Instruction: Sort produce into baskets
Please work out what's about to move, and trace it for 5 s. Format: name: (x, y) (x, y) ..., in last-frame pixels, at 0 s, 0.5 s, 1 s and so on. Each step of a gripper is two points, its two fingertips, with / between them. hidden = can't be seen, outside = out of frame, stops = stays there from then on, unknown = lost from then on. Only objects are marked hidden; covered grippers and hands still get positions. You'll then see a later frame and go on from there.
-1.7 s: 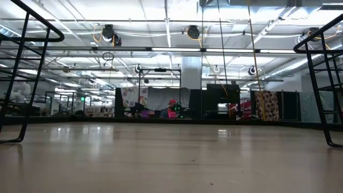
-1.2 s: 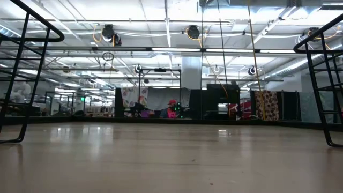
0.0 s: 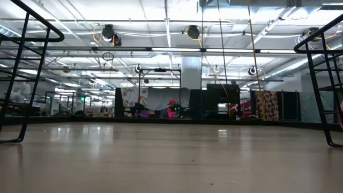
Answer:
robot's left gripper: outside outside (170, 7)/(171, 10) (193, 34)/(194, 34) (166, 29)/(166, 29) (135, 30)/(135, 30) (113, 38)/(113, 38) (102, 46)/(102, 46) (97, 49)/(97, 49) (92, 53)/(92, 53) (86, 56)/(86, 56)
robot's right gripper: outside outside outside (218, 42)/(218, 42) (222, 47)/(222, 47) (225, 54)/(225, 54) (245, 66)/(245, 66) (246, 65)/(246, 65) (251, 59)/(251, 59) (256, 58)/(256, 58) (264, 56)/(264, 56)

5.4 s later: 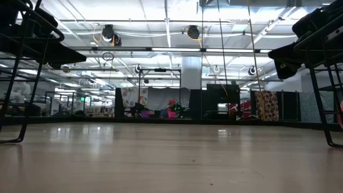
robot's left gripper: (86, 58)/(86, 58) (86, 59)/(86, 58) (86, 58)/(86, 58) (86, 55)/(86, 55) (85, 52)/(85, 52) (87, 53)/(86, 52) (87, 53)/(86, 52) (87, 53)/(86, 52) (87, 53)/(86, 52) (81, 47)/(80, 46) (83, 39)/(82, 38)
robot's right gripper: (269, 54)/(269, 54) (281, 41)/(281, 41) (285, 38)/(285, 38) stops

